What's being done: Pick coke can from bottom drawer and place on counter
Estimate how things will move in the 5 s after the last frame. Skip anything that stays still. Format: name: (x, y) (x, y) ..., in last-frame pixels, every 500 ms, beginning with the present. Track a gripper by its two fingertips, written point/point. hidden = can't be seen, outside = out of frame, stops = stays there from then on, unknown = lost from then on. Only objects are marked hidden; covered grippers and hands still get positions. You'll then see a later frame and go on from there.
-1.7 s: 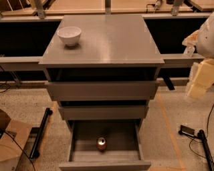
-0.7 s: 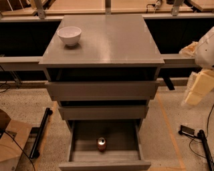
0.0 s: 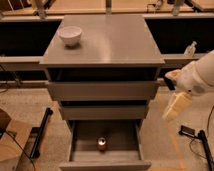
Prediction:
robot gripper: (165, 119)/(166, 75) (162, 119)/(165, 78) (155, 124)/(159, 88) (146, 131)/(152, 100) (139, 135)/(145, 107) (131, 139)/(137, 113) (124, 142)/(131, 119) (121, 145)/(128, 123) (117, 147)/(124, 127) (111, 150)/(120, 131) (108, 151)/(119, 133)

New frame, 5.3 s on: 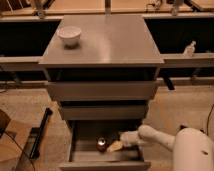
red coke can: (102, 144) (102, 144) (102, 144) (101, 144) (100, 144) (102, 142) (107, 140) (119, 128) (129, 117) stops
robot gripper: (108, 150)/(118, 133) (103, 151)/(115, 135) (98, 151)/(111, 136) (94, 150)/(105, 138) (92, 147)/(99, 140) (95, 143)/(100, 137) (102, 139)/(105, 134) (113, 128)/(116, 121) (122, 117)/(125, 108) (122, 115)/(125, 106) (124, 116)/(126, 106)

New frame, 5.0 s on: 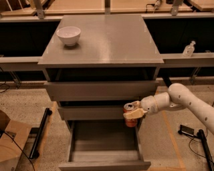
red coke can: (130, 115) (136, 106) (141, 93) (144, 81) (145, 70) (153, 43) (154, 23) (148, 18) (146, 19) (141, 29) (137, 36)
robot gripper: (124, 116)/(126, 106) (129, 106)/(132, 96) (133, 94)/(136, 82) (135, 81)/(139, 70) (137, 69)/(141, 59) (145, 41)/(149, 31) (146, 19)/(150, 9) (140, 13)/(145, 5) (138, 14)/(143, 7) (133, 23)/(137, 18) (129, 31)/(134, 26)

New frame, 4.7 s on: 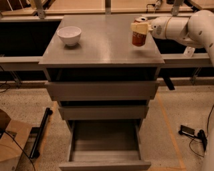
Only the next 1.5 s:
red coke can: (140, 32) (136, 38) (134, 41) (133, 41)
robot gripper: (131, 26)/(136, 21) (128, 33)/(133, 28) (125, 37)/(131, 32) (123, 38)/(131, 33)

